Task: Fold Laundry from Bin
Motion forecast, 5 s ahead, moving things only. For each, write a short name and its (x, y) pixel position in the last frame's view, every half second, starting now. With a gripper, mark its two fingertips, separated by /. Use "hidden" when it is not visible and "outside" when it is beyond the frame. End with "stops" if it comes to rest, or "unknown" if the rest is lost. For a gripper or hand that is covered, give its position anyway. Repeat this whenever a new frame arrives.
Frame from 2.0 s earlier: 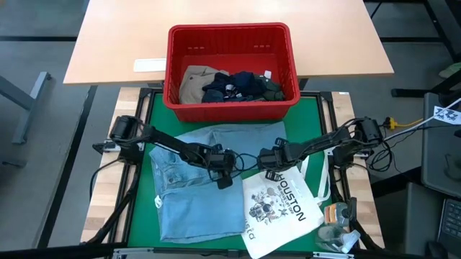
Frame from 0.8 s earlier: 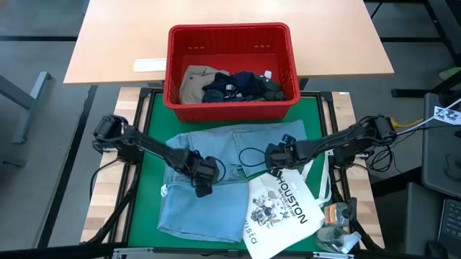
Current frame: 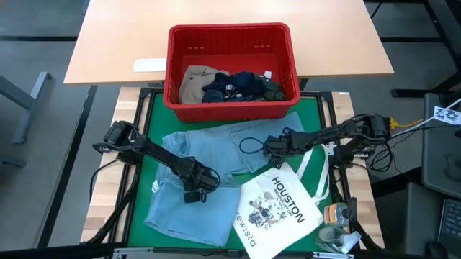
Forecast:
robot's left gripper: (189, 181)/(189, 185) (198, 175)/(199, 179) (224, 159)/(225, 163) (243, 158)/(242, 166) (242, 154)/(240, 161) (247, 152)/(246, 157) (244, 151)/(244, 151) (233, 153)/(233, 153) (233, 158)/(232, 159) (232, 155)/(232, 155) (232, 154)/(232, 158)
robot's right gripper: (276, 152)/(279, 145) (272, 148)/(275, 141) (265, 151)/(268, 144) (266, 152)/(268, 145) (263, 149)/(264, 142) (263, 149)/(264, 142) (273, 150)/(276, 142) (287, 155)/(290, 148) (292, 159)/(296, 153) (287, 160)/(290, 153) (286, 160)/(289, 153)

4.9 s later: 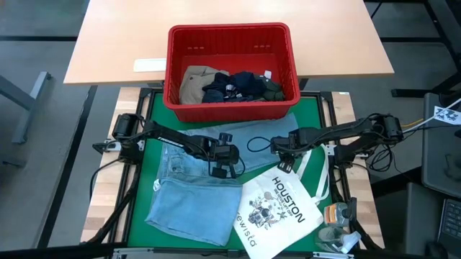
light blue jeans: (215, 173) (215, 173) (215, 173) (215, 173) (215, 173) (215, 173) (215, 173) (214, 173) (211, 174) (207, 175) (202, 179)
robot's left gripper: (232, 155)/(232, 157) (235, 156)/(234, 162) (214, 168)/(213, 174) (198, 178)/(197, 184) (186, 172)/(185, 178) (194, 165)/(194, 171) (193, 166)/(193, 172) (194, 164)/(194, 170) (197, 163)/(198, 169) (200, 156)/(202, 162) (193, 147)/(195, 153)
robot's right gripper: (286, 160)/(289, 153) (286, 158)/(289, 151) (282, 157)/(284, 149) (289, 148)/(292, 141) (299, 139)/(305, 136) (296, 137)/(301, 135) (298, 144)/(304, 142) (298, 144)/(299, 143) (289, 134)/(289, 134) (265, 131)/(266, 131) (224, 143)/(224, 143)

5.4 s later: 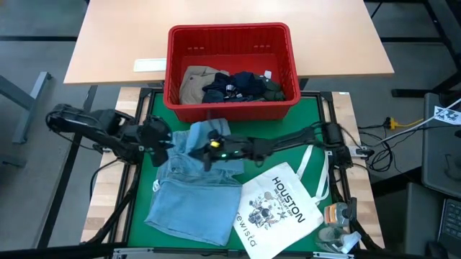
robot's left gripper: (172, 140)/(174, 146) (164, 142)/(166, 147) (166, 142)/(168, 147) (166, 141)/(169, 146) (166, 141)/(168, 146) (166, 141)/(168, 146) (166, 146)/(169, 150) (168, 161)/(170, 167) (172, 173)/(174, 179) (165, 172)/(168, 177) (170, 166)/(173, 172)
robot's right gripper: (188, 156)/(188, 156) (177, 162)/(177, 162) (176, 159)/(177, 159) (167, 164)/(167, 164) (171, 162)/(171, 162) (170, 161)/(173, 158) (169, 161)/(172, 156) (207, 160)/(208, 153) (220, 160)/(221, 154) (228, 166)/(228, 160) (222, 157)/(223, 150)

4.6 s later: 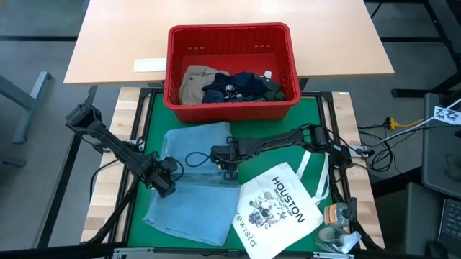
robot's left gripper: (165, 172)/(168, 178) (172, 165)/(174, 170) (174, 148)/(178, 152) (164, 146)/(168, 149) (169, 150)/(172, 154) (184, 167)/(187, 172) (170, 170)/(174, 174) (173, 168)/(176, 173) (181, 186)/(182, 192) (177, 207)/(177, 213) (180, 208)/(180, 214)
robot's right gripper: (227, 166)/(227, 160) (222, 154)/(223, 147) (223, 139)/(224, 133) (223, 144)/(225, 139) (220, 148)/(222, 142) (228, 175)/(228, 168) (227, 186)/(227, 180) (226, 183)/(226, 176) (232, 190)/(232, 184) (230, 210)/(228, 203) (234, 219)/(230, 213)

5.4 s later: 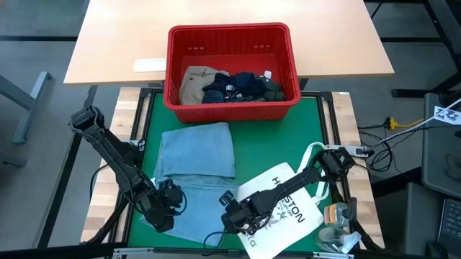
light blue jeans: (193, 184) (194, 183) (194, 183) (195, 182) (205, 182) stops
robot's left gripper: (181, 208)/(181, 214) (181, 208)/(181, 214) (182, 207)/(182, 214) (182, 208)/(183, 215) (178, 213)/(178, 220) (182, 213)/(182, 219) (183, 216)/(182, 223) (182, 226)/(181, 233) (185, 224)/(184, 231) (185, 225)/(182, 232) (180, 229)/(177, 235)
robot's right gripper: (234, 219)/(230, 214) (235, 221)/(230, 216) (232, 211)/(229, 209) (233, 208)/(233, 208) (251, 199)/(251, 198) (254, 198)/(251, 195) (261, 205)/(257, 195) (274, 225)/(268, 214) (259, 228)/(253, 218) (253, 237)/(246, 228) (254, 239)/(247, 230)

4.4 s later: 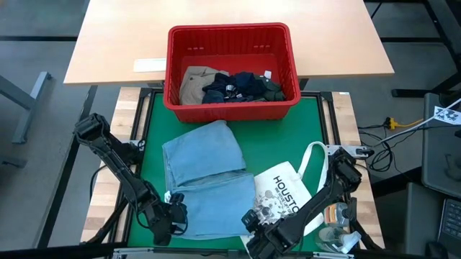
robot's left gripper: (185, 224)/(183, 231) (180, 229)/(177, 235) (182, 228)/(179, 234) (184, 226)/(181, 233) (186, 223)/(184, 231) (183, 225)/(178, 237) (181, 228)/(175, 239) (184, 222)/(179, 233) (184, 223)/(182, 228) stops

